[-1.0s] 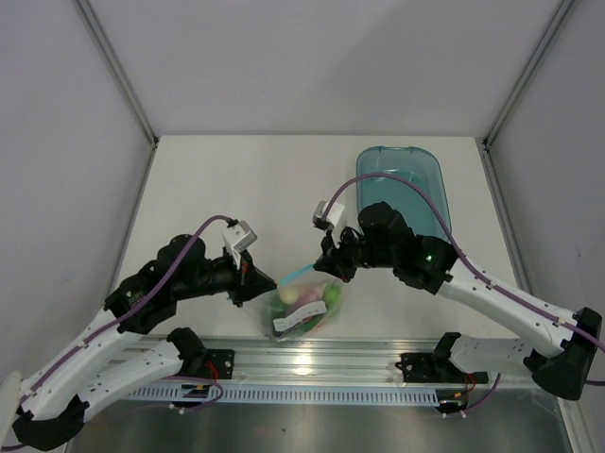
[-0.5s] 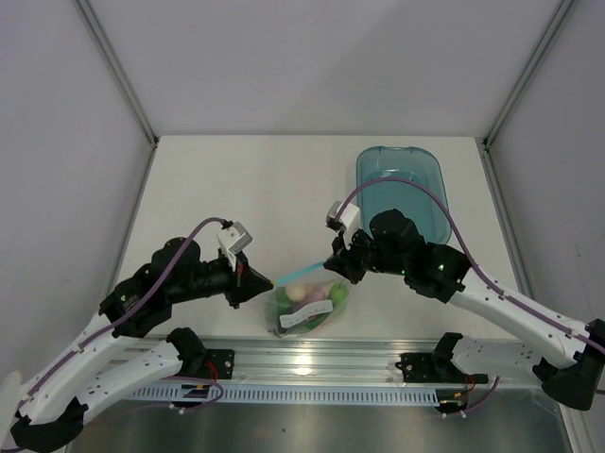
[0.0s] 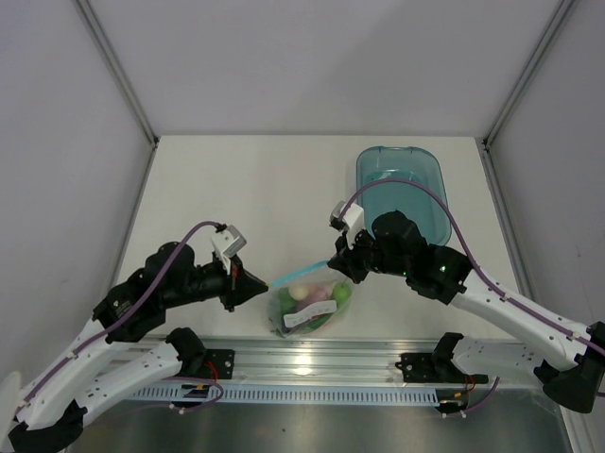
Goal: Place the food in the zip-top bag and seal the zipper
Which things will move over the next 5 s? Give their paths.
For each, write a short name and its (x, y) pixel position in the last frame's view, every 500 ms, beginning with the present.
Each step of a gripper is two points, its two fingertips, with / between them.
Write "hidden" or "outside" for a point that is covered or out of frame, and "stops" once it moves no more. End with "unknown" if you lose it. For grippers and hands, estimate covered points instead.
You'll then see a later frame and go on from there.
clear zip-top bag of vegetables: (308, 298) (307, 298) (307, 298) (306, 298) (304, 296) (296, 285) (288, 269) (286, 232) (286, 219) stops
robot's left gripper: (267, 286)/(267, 286) (260, 287)/(260, 287) (254, 289)/(254, 289) (251, 288)/(251, 288) (249, 287)/(249, 287) (230, 271)/(254, 293) (220, 263)/(245, 283) (232, 268)/(253, 290) (237, 270)/(258, 291) (237, 272)/(257, 293) (243, 269)/(264, 284)
robot's right gripper: (330, 262)/(330, 262) (330, 261)/(330, 261) (331, 261)/(331, 261) (331, 262)/(331, 262) (330, 262)/(330, 262) (328, 262)/(328, 262) (303, 226)/(303, 226) (297, 189)/(297, 189) (301, 182)/(301, 182) (297, 188)/(306, 186) (296, 159)/(323, 152)

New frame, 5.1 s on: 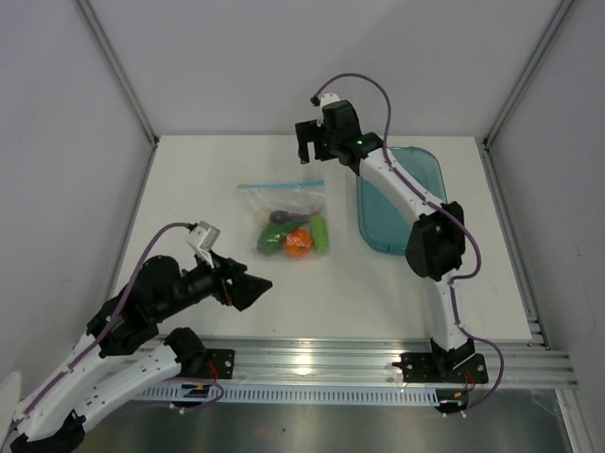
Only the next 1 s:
robot's left gripper: (248, 267)/(271, 280) (268, 262)/(288, 270) (272, 266)/(281, 283)
robot's right gripper: (300, 155)/(329, 148) (337, 223)/(370, 215) (362, 276)/(385, 268)

